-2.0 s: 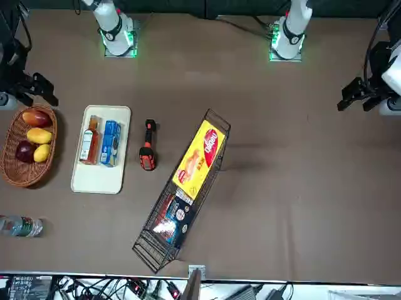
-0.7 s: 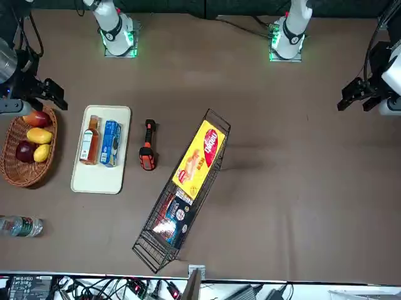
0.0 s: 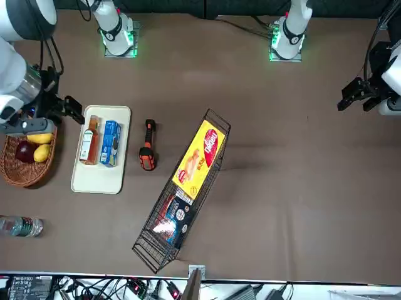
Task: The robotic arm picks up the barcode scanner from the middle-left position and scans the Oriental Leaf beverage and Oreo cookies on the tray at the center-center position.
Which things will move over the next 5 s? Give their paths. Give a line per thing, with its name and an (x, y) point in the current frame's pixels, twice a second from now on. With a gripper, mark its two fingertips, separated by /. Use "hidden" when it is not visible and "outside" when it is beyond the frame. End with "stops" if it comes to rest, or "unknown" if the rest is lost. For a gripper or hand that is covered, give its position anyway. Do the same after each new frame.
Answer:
left gripper: (83, 122)/(60, 123) (107, 131)/(85, 133) (125, 138)/(105, 139) (136, 140)/(116, 141) (147, 140)/(128, 140) (154, 134)/(137, 134) (156, 131)/(141, 131) (156, 132)/(141, 132) (156, 133)/(142, 133) (156, 135)/(143, 134) (153, 136)/(145, 136)

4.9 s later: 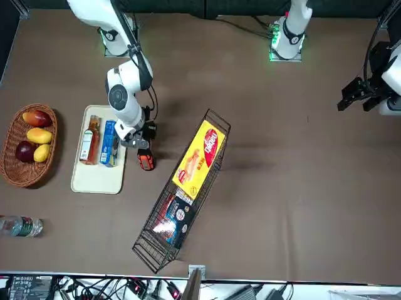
red and black barcode scanner: (147, 147) (147, 151) (131, 148) (114, 145) (98, 142) (94, 142) (96, 140) (97, 136) (97, 136) (93, 136) (88, 136)
left gripper: (154, 136)/(145, 135) (152, 139)/(144, 138) (136, 135)/(127, 134) (120, 131)/(111, 130) (103, 127)/(94, 126) (99, 128)/(89, 127) (100, 126)/(91, 125) (101, 123)/(91, 122) (101, 122)/(91, 122) (97, 123)/(87, 122) (91, 123)/(82, 122)

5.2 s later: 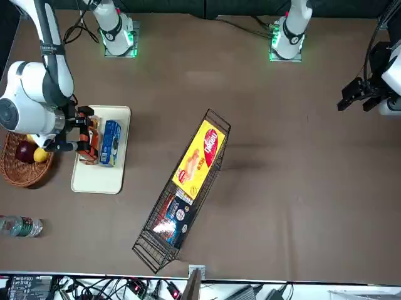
red and black barcode scanner: (86, 136) (83, 136) (81, 138) (76, 140) (74, 141) (71, 140) (69, 138) (71, 136) (72, 136) (72, 137) (72, 140)
left gripper: (90, 122)/(80, 122) (87, 122)/(78, 122) (85, 125)/(75, 124) (80, 127)/(70, 126) (78, 128)/(68, 128) (75, 128)/(65, 127) (73, 126)/(63, 125) (74, 124)/(64, 123) (75, 124)/(65, 123) (76, 125)/(66, 124) (75, 127)/(65, 126)

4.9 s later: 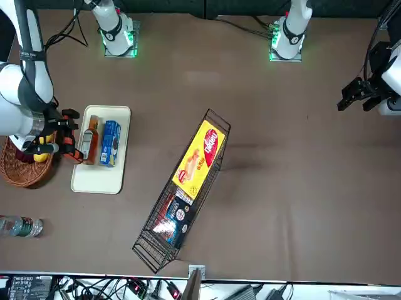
red and black barcode scanner: (71, 139) (74, 144) (77, 145) (80, 146) (90, 143) (104, 139) (119, 137) (136, 138) (140, 140) (144, 142) (151, 144)
left gripper: (75, 126)/(65, 126) (78, 131)/(68, 130) (81, 131)/(70, 130) (84, 131)/(73, 131) (93, 127)/(82, 127) (107, 124)/(97, 124) (122, 122)/(112, 122) (139, 123)/(130, 123) (145, 125)/(136, 125) (149, 128)/(140, 127) (156, 131)/(148, 130)

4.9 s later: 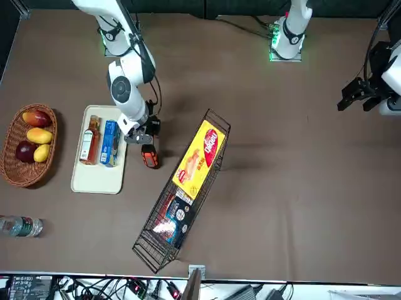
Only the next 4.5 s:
left gripper: (156, 131)/(148, 130) (159, 133)/(150, 131) (160, 133)/(152, 132) (165, 137)/(147, 135) (151, 135)/(132, 132) (118, 132)/(96, 131) (87, 127)/(64, 126) (64, 119)/(39, 120) (56, 107)/(31, 108) (49, 97)/(24, 97)

